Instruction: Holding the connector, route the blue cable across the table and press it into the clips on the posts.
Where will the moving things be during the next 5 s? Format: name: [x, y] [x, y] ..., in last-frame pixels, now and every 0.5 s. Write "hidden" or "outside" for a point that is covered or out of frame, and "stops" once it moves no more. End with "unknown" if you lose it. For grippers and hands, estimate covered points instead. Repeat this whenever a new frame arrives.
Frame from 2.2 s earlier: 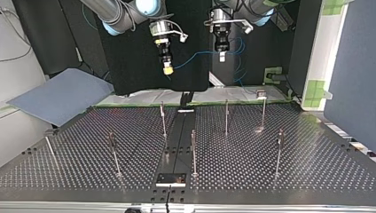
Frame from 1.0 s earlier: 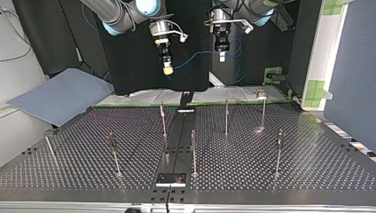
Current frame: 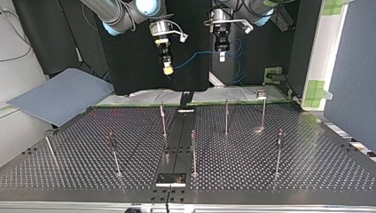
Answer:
blue cable with connector: [224, 54] [224, 54] [224, 54] [224, 54] [224, 54] [224, 54] [224, 54] [224, 54] [226, 55] [230, 57] [234, 60]
robot's right gripper: [169, 70] [169, 70] [169, 70] [169, 70] [169, 70] [169, 70] [169, 70] [169, 70] [171, 70] [178, 66] [182, 65]

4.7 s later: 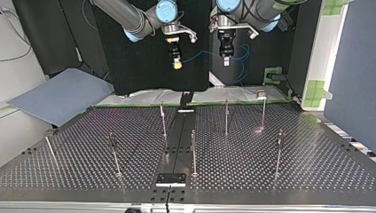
blue cable with connector: [231, 58] [235, 61] [240, 65] [243, 70] [247, 73] [252, 79] [257, 91] [261, 101] [263, 108] [266, 118] [268, 127]
robot's left gripper: [226, 64] [231, 65] [237, 71] [249, 78] [263, 86] [277, 97] [291, 112] [304, 122] [304, 130] [304, 138] [305, 141]
robot's right gripper: [178, 64] [187, 68] [195, 82] [201, 87] [208, 93] [211, 101] [213, 114] [216, 116] [218, 129] [221, 141] [221, 158]

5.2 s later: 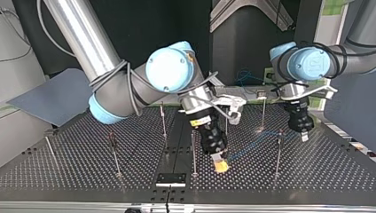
blue cable with connector: [269, 129] [267, 123] [266, 117] [266, 122] [263, 126] [264, 128] [267, 128] [268, 123] [265, 124] [264, 126] [264, 127]
robot's left gripper: [305, 140] [306, 133] [304, 140] [306, 148] [298, 152] [305, 149] [315, 139] [315, 131] [301, 119] [285, 112] [276, 113]
robot's right gripper: [224, 161] [231, 144] [221, 139] [216, 143] [213, 144] [210, 145] [212, 144] [216, 141] stops

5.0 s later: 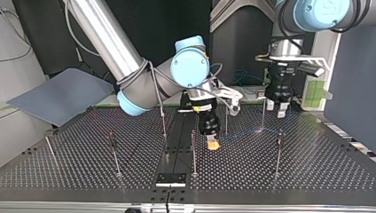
blue cable with connector: [264, 127] [264, 127] [264, 128] [264, 128] [264, 127] [264, 120] [264, 113] [262, 107] [259, 105] stops
robot's left gripper: [276, 113] [265, 120] [263, 132] [255, 139] [257, 139] [260, 131] [259, 119] [253, 104] [248, 92] [243, 101] [241, 101]
robot's right gripper: [214, 140] [214, 140] [214, 140] [214, 140] [215, 139] [216, 133] [214, 119] [210, 108] [210, 99] [207, 100] [207, 103]

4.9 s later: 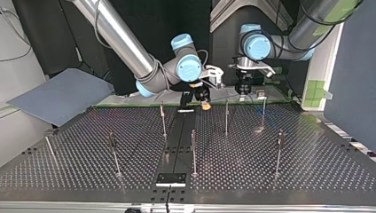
blue cable with connector: [257, 105] [256, 107] [255, 111] [254, 112] [253, 108] [252, 104] [250, 103] [247, 107] [247, 110] stops
robot's left gripper: [242, 100] [240, 107] [243, 114] [245, 117] [243, 111] [239, 100] [229, 88] [215, 92] [202, 95] [205, 110] [204, 111]
robot's right gripper: [207, 102] [206, 103] [200, 109] [194, 114] [192, 115] [189, 112] [185, 112] [182, 114] stops

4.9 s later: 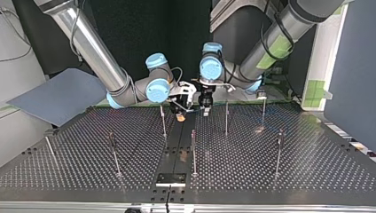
blue cable with connector: [247, 111] [247, 111] [247, 111] [246, 111] [244, 111] [242, 113] [240, 115] [239, 117] [237, 121] [236, 124] [235, 127]
robot's left gripper: [204, 112] [206, 108] [206, 109] [207, 110] [207, 114] [211, 121] [215, 132] [214, 136] [213, 139] [215, 146] [214, 152]
robot's right gripper: [182, 114] [183, 114] [183, 114] [180, 122] [176, 123] [169, 128] [161, 128] [161, 128] [162, 128] [158, 133] [153, 138]

